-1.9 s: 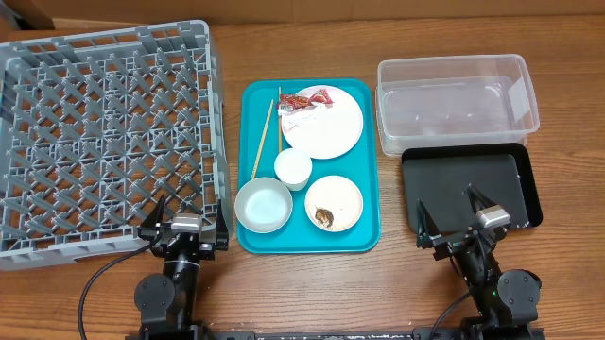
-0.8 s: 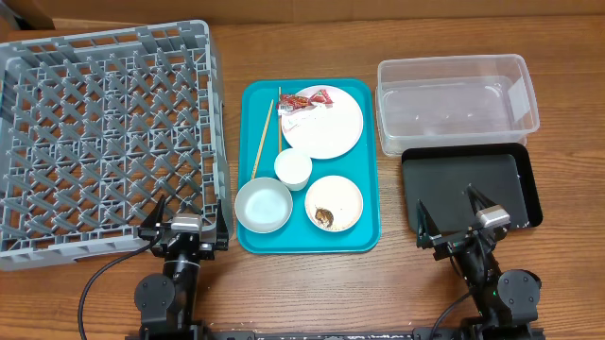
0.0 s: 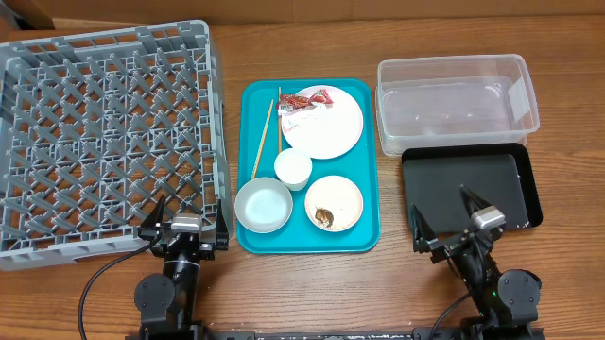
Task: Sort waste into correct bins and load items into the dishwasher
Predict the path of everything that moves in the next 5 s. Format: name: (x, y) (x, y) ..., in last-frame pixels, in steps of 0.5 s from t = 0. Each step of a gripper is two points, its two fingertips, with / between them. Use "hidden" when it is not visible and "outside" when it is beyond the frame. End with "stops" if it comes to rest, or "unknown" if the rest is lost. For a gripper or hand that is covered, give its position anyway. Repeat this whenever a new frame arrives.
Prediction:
robot's right gripper: (413, 205)/(459, 187) (412, 216)/(458, 192) (415, 222)/(462, 193) (406, 180)/(450, 165) (348, 102)/(387, 89) (310, 77)/(349, 84) (300, 96)/(338, 109) (304, 104)/(332, 114) (321, 117)/(322, 117) (390, 43)/(390, 43) (409, 67)/(450, 87)

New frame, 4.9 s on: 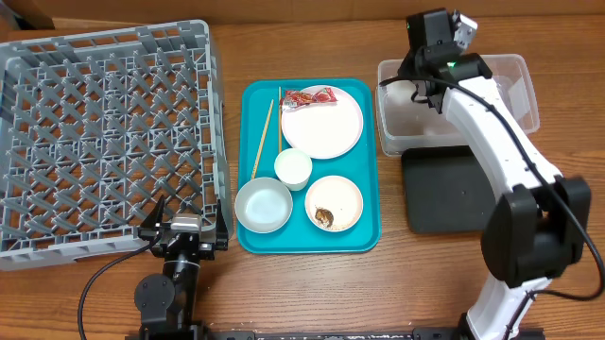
red wrapper: (308, 97) (308, 97) (307, 102) (304, 123) (329, 115) (367, 85) (391, 91) (409, 103) (413, 100) stops
robot's right gripper: (415, 62)/(445, 79) (329, 49)/(371, 59) (296, 83)/(331, 92) (305, 103)/(331, 110) (325, 119)/(325, 119) (372, 70)/(372, 70) (414, 82)/(457, 97) (365, 135)/(404, 137) (307, 213)/(327, 206) (302, 223)/(319, 216) (307, 220)/(319, 215)

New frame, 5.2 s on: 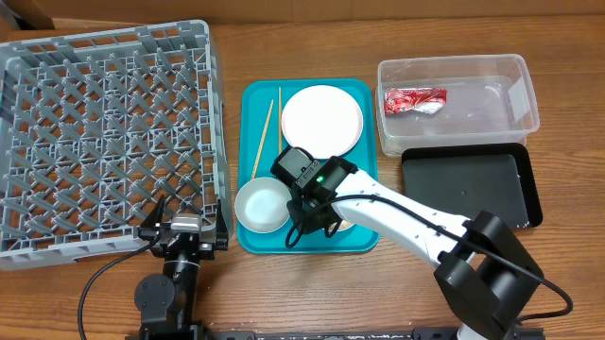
pale pink bowl: (334, 203) (334, 203) (338, 208) (344, 207) (375, 184) (422, 159) (439, 159) (454, 169) (462, 174) (464, 171) (469, 174)
brown food scrap: hidden hidden hidden hidden (339, 216) hidden (451, 173) hidden hidden hidden hidden
white rice: hidden hidden hidden (344, 209) (348, 203) hidden (456, 178) (464, 194) (468, 206) stops
robot's right gripper: (306, 221)/(317, 216) (306, 225)/(316, 221) (313, 222)/(313, 222) (315, 220)/(315, 219) (351, 183)/(351, 183) (407, 143)/(408, 143) (428, 149)/(428, 149) (454, 163)/(454, 163) (465, 170)/(465, 170) (473, 173)/(473, 173) (476, 176)/(476, 176)

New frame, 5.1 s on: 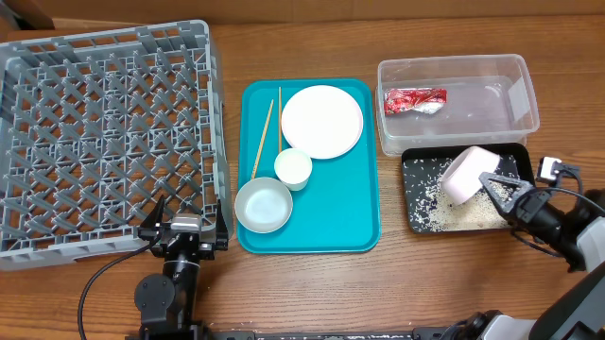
pale pink bowl: (470, 175) (476, 180) (439, 188) (385, 196) (359, 211) (347, 217) stops
white cup: (293, 169) (293, 169) (293, 169) (293, 169) (293, 169) (295, 169) (298, 169) (301, 169) (305, 161) (310, 150) (338, 138)
robot's left gripper: (165, 198)/(217, 201) (165, 198)/(217, 201) (165, 198)/(217, 201) (165, 198)/(217, 201) (165, 198)/(217, 201) (165, 198)/(217, 201) (165, 198)/(217, 201) (165, 198)/(217, 201) (180, 193)/(232, 203) (237, 171)/(271, 210) (273, 213)/(273, 207)
robot's right gripper: (480, 176)/(480, 176) (490, 180)/(490, 180) (450, 185)/(450, 185) (372, 202)/(372, 202) (324, 220)/(338, 218) (305, 169)/(332, 165) (309, 170)/(315, 170) (318, 176)/(318, 176) (352, 139)/(352, 139) (339, 144)/(339, 144) (362, 138)/(363, 138)

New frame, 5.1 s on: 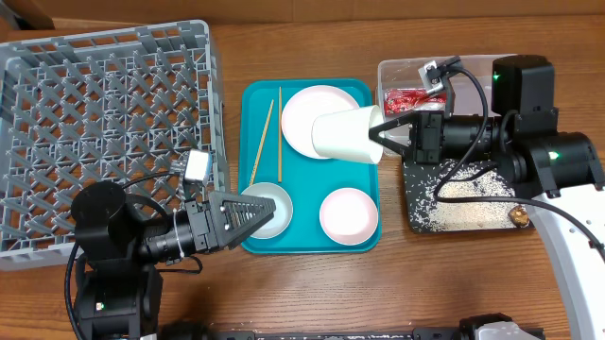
white cup: (348, 135) (316, 161) (288, 180) (280, 176) (272, 171) (254, 119) (187, 161) (173, 180) (177, 188) (182, 195) (192, 204)
robot's left gripper: (271, 211)/(272, 200) (265, 200)/(267, 181) (264, 198)/(266, 180) (264, 198)/(266, 180) (264, 190)/(265, 181) (243, 132)/(249, 120) (154, 171)/(184, 151) (155, 180)/(184, 167) (147, 180)/(178, 165) (165, 191)/(195, 181) (175, 205)/(213, 192)
robot's right gripper: (369, 136)/(369, 136) (321, 167)/(321, 167) (305, 172)/(305, 172) (283, 178)/(283, 178) (282, 181)/(286, 173) (347, 146)/(366, 147) (355, 155)/(387, 156) (359, 158)/(393, 160) stops

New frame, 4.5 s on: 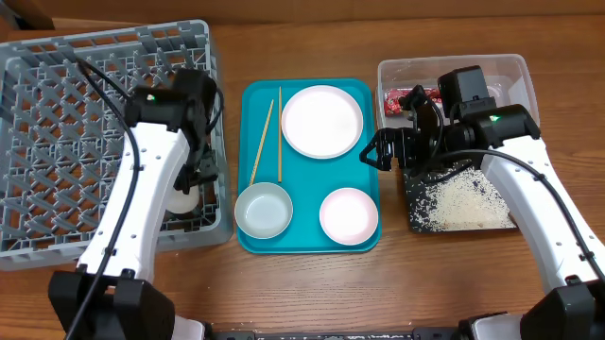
pale pink bowl: (349, 216) (349, 216) (349, 216) (349, 216) (350, 217) (353, 219) (356, 221) (358, 223) (359, 218) (266, 126) (173, 33)
white cup: (182, 195) (192, 204) (198, 209) (198, 210) hidden (198, 210) (198, 210) (198, 210) hidden hidden hidden
robot's left gripper: (165, 191)/(195, 181) (175, 205)/(213, 192) (201, 160)/(240, 150) (270, 166)/(306, 163) (310, 169)/(339, 169) (327, 195)/(348, 198) (333, 199)/(340, 199) (336, 208)/(342, 209) (332, 208)/(332, 208) (229, 92)/(229, 92) (158, 26)/(158, 26)
robot's right gripper: (362, 158)/(397, 160) (362, 158)/(397, 160) (365, 155)/(402, 161) (383, 126)/(427, 137) (394, 124)/(439, 139) (405, 132)/(451, 149) stops

